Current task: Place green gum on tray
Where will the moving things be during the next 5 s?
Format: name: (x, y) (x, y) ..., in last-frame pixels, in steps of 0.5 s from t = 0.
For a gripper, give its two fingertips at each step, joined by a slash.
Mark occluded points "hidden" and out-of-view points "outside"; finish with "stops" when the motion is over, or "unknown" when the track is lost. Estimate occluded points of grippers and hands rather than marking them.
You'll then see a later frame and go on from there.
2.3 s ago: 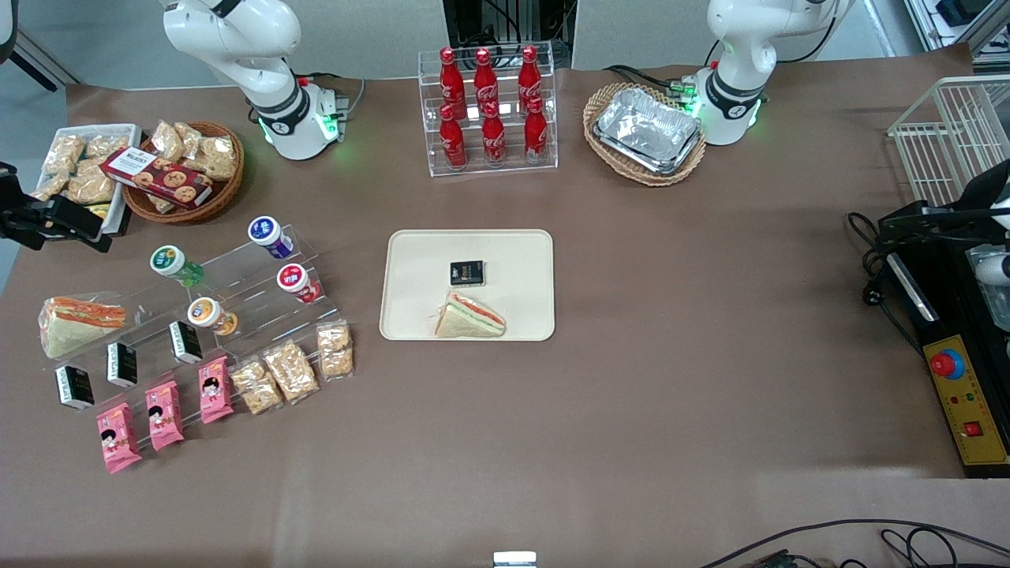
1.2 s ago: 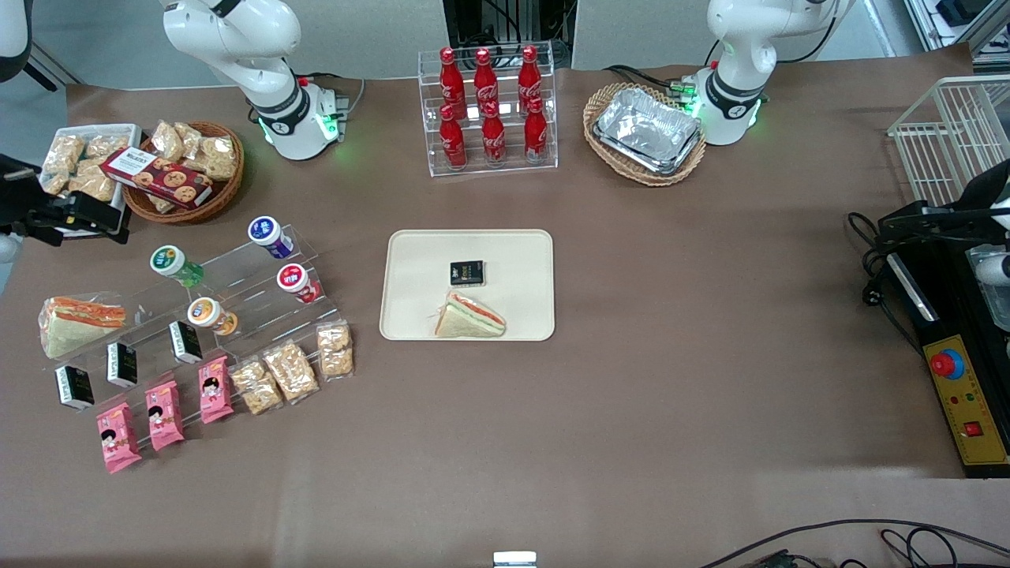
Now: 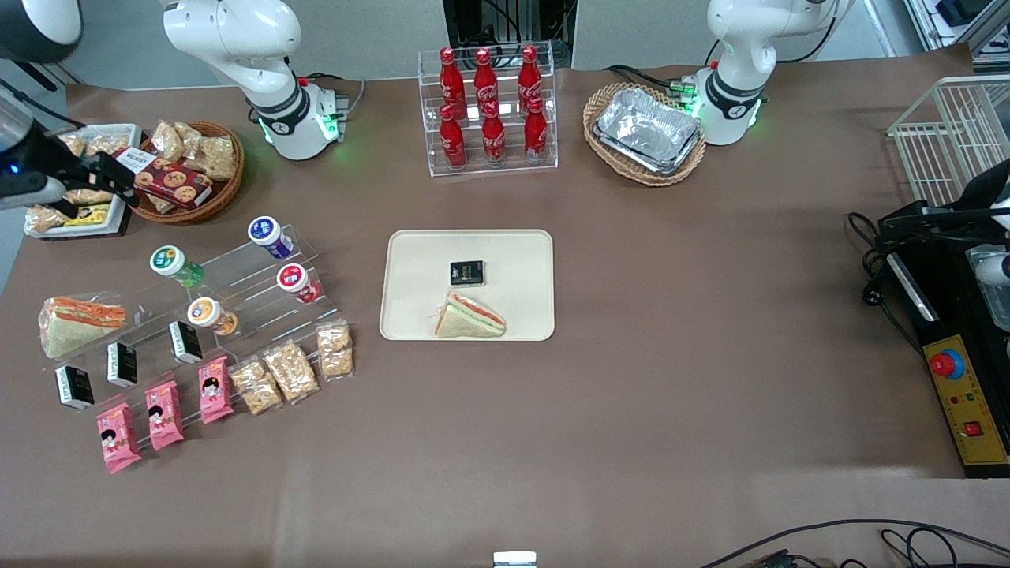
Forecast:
green gum bottle: (175, 265) (175, 265) (175, 265) (175, 265) (175, 265) (175, 265) (166, 259) (142, 236) (144, 203) (209, 188) (280, 196)
gripper: (80, 214)/(136, 204) (113, 237)/(164, 228) (129, 247)/(177, 239) (133, 260)/(180, 255) (142, 264)/(188, 258) (154, 265)/(182, 262) (153, 264)/(181, 261) (114, 231)/(145, 227) (110, 196)/(143, 191) (198, 179)/(230, 180) (251, 188)/(281, 193)

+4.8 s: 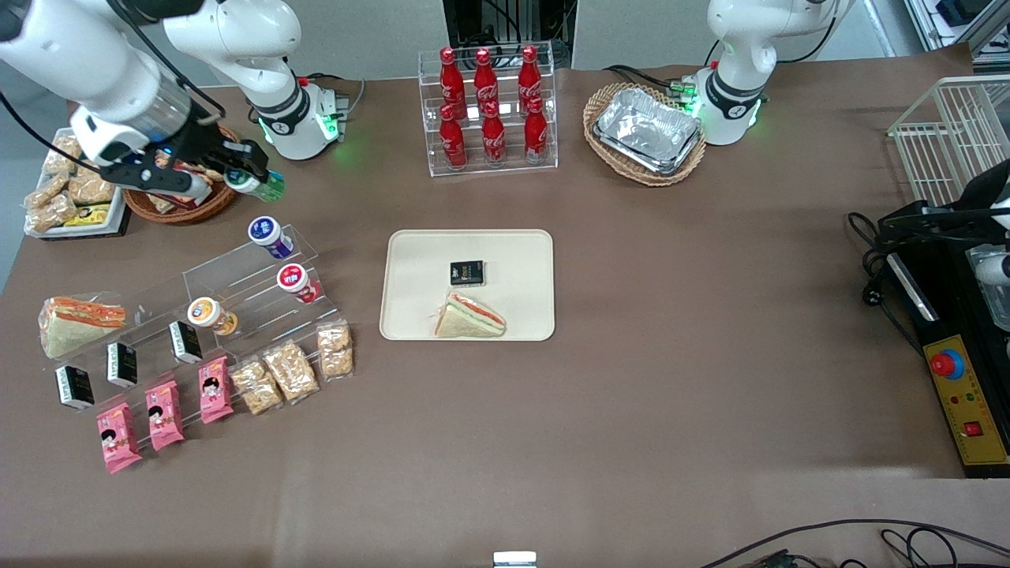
green gum bottle: (256, 183) (313, 213) (356, 237) (382, 246) (393, 249) (397, 253) stops
gripper: (234, 173)/(264, 177) (294, 205)/(321, 212) (347, 229)/(371, 238) (370, 238)/(392, 249) (383, 240)/(403, 249) (384, 247)/(404, 257) (390, 249)/(409, 260) (386, 244)/(416, 261) (390, 249)/(422, 266) (419, 229)/(452, 251) (420, 191)/(463, 213)

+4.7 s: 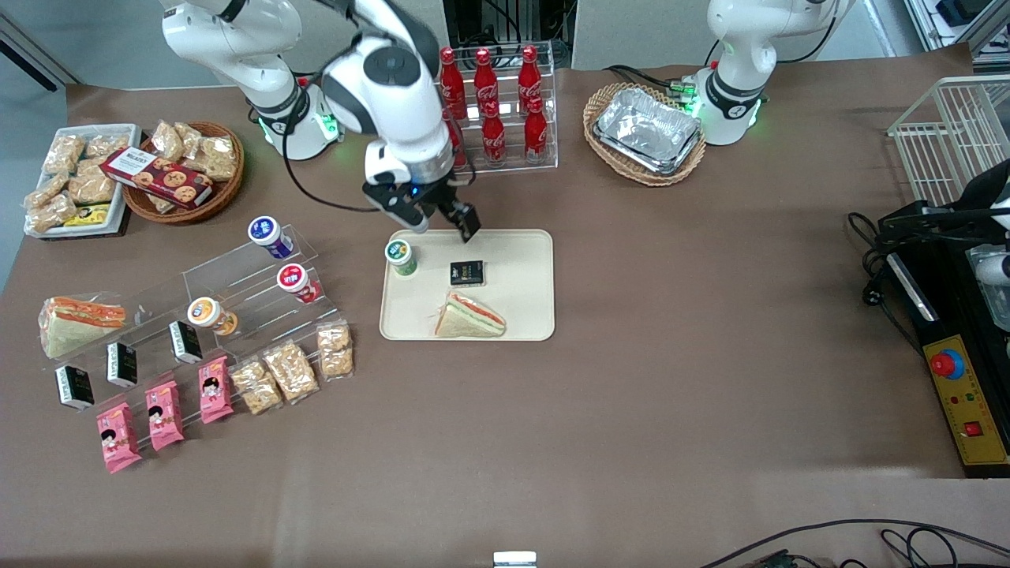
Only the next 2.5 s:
gripper: (434, 215)/(468, 238) (398, 180)/(447, 198) (289, 185)/(346, 193) (153, 223)/(212, 219) (104, 243)/(161, 241) unknown

